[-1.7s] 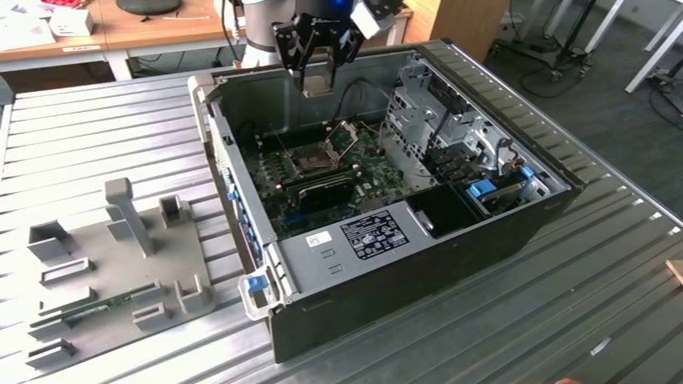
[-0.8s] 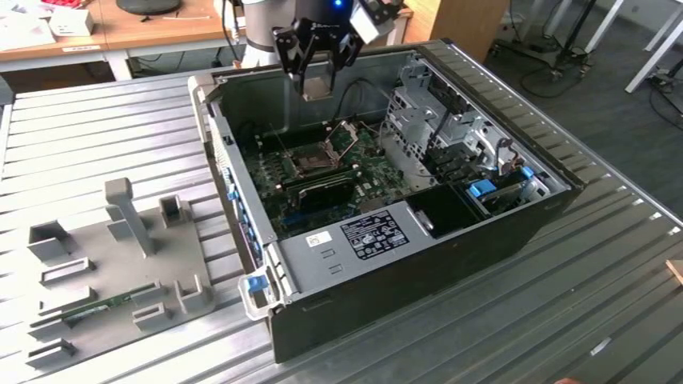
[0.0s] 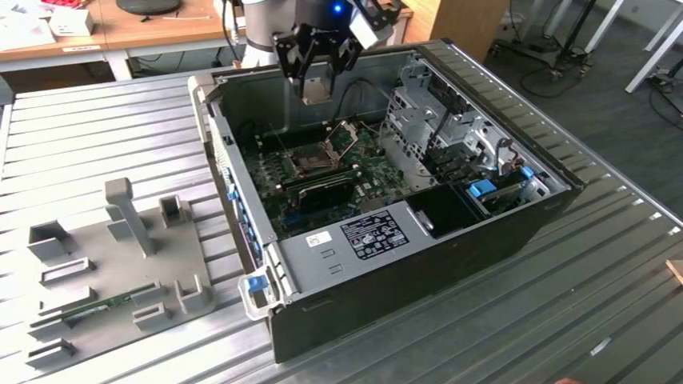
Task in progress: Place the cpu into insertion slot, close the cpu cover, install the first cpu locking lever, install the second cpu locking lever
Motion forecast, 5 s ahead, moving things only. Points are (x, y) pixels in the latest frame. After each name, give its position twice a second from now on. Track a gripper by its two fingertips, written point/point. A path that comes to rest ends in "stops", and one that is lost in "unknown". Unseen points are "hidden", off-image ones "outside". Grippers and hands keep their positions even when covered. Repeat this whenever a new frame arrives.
silver square CPU: (316, 94) (316, 95) (316, 97) (316, 98) (316, 100) (316, 102) (315, 104) stops
gripper: (326, 91)/(301, 96) (326, 94)/(301, 98) (326, 95)/(301, 99) (326, 96)/(301, 101) (326, 97)/(301, 102) (326, 97)/(301, 102) (326, 99)/(301, 103) (325, 101)/(301, 106) stops

